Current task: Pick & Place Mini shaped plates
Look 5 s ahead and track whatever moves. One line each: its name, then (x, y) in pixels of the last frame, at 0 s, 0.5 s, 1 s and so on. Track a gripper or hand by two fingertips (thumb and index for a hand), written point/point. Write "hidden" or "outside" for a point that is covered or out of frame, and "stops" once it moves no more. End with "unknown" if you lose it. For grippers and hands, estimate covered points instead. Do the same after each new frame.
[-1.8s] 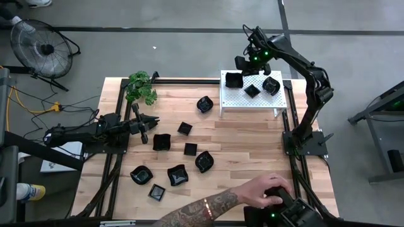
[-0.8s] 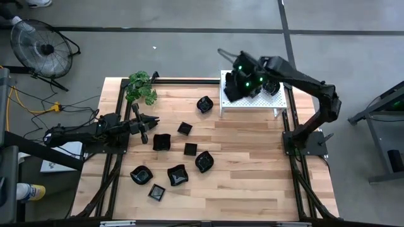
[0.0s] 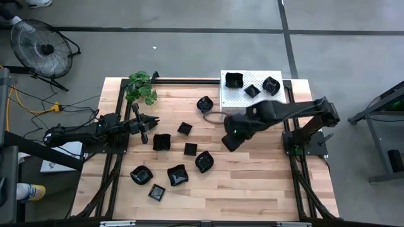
rounded black mini bowl: (205, 161) (205, 161) (205, 161) (205, 161) (205, 161) (204, 162) (203, 163) (202, 163) (206, 156) (222, 144) (245, 131)
robot's right gripper: (235, 139)/(237, 138) (228, 159)/(230, 158) (216, 163)/(221, 162) (208, 167)/(214, 167) (207, 164)/(212, 164) (209, 164)/(211, 164) (210, 164)/(210, 164) (209, 163)/(209, 163) (212, 154)/(212, 154) (230, 141)/(231, 141) (255, 129)/(255, 129)

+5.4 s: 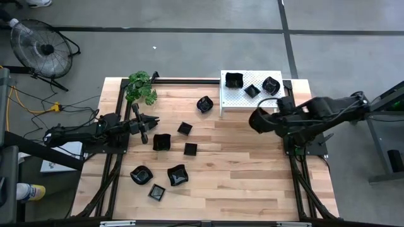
rounded black mini bowl: (260, 120) (270, 106) (278, 92) (273, 81) (273, 82) (272, 83) stops
human hand: outside outside outside outside (316, 226)/(333, 226) (312, 226)/(330, 226) (308, 226)/(327, 226) (306, 226)/(325, 226) (306, 226)/(325, 226) (301, 226)/(322, 224) (295, 226)/(318, 222)
robot's right gripper: (269, 118)/(270, 118) (279, 103)/(280, 103) (289, 93)/(289, 93) (281, 83)/(282, 83) stops

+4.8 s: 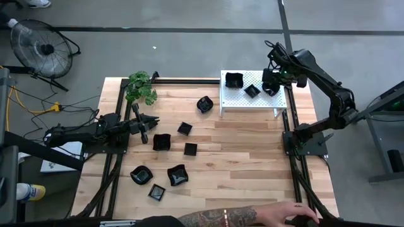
robot's right gripper: (280, 84)/(280, 84) (280, 84)/(280, 84) (279, 85)/(279, 85) (277, 85)/(280, 85) (276, 85)/(282, 85) (269, 92)/(275, 91) (259, 105)/(263, 102) (258, 133)/(259, 129) (266, 129)/(266, 124) (265, 122)/(266, 118) (265, 126)/(266, 122)

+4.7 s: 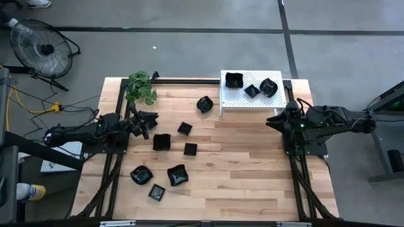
robot's left gripper: (158, 115)/(158, 116) (159, 121)/(160, 123) (151, 103)/(152, 105) (146, 97)/(149, 101) (146, 100)/(150, 106) (143, 113)/(146, 118) (144, 117)/(148, 120) (144, 118)/(148, 121) stops
robot's right gripper: (265, 124)/(266, 120) (265, 124)/(266, 121) (265, 124)/(266, 120) (266, 125)/(267, 122) (266, 128)/(267, 124) (267, 131)/(267, 127) stops

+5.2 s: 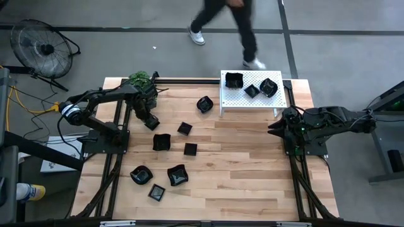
small square black plate: (152, 124) (153, 121) (168, 103) (187, 87) (203, 81) (208, 81) (208, 82) (208, 83) (209, 84) (210, 84) (218, 82)
robot's left gripper: (147, 122)/(147, 122) (149, 118)/(149, 118) (160, 102)/(160, 102) (181, 80)/(181, 80) (199, 81)/(199, 81) (201, 80)/(201, 80) (202, 81)/(202, 81) (202, 82)/(202, 82) (202, 82)/(202, 82) (203, 84)/(203, 85) (202, 81)/(204, 88)
robot's right gripper: (267, 132)/(268, 128) (267, 132)/(268, 128) (265, 128)/(265, 124) (251, 121)/(252, 116) (234, 108)/(238, 103) (224, 98)/(229, 93) (212, 88)/(217, 83) (213, 86)/(217, 83) (215, 85)/(215, 85) (215, 86)/(215, 86) (219, 84)/(219, 84)

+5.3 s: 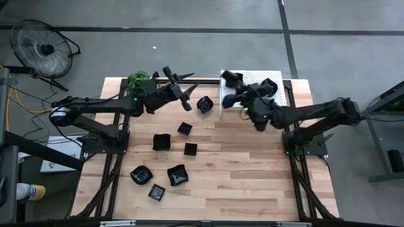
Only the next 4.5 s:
small square black plate: (229, 77) (243, 81) (252, 87) (247, 90) (251, 89) stops
robot's left gripper: (194, 74)/(199, 82) (190, 76)/(194, 84) (190, 79)/(193, 88) (190, 80)/(192, 89) stops
robot's right gripper: (235, 79)/(235, 79) (253, 84)/(253, 84) (256, 90)/(256, 90) (250, 96)/(250, 96) (253, 94)/(253, 94) (259, 93)/(259, 93) stops

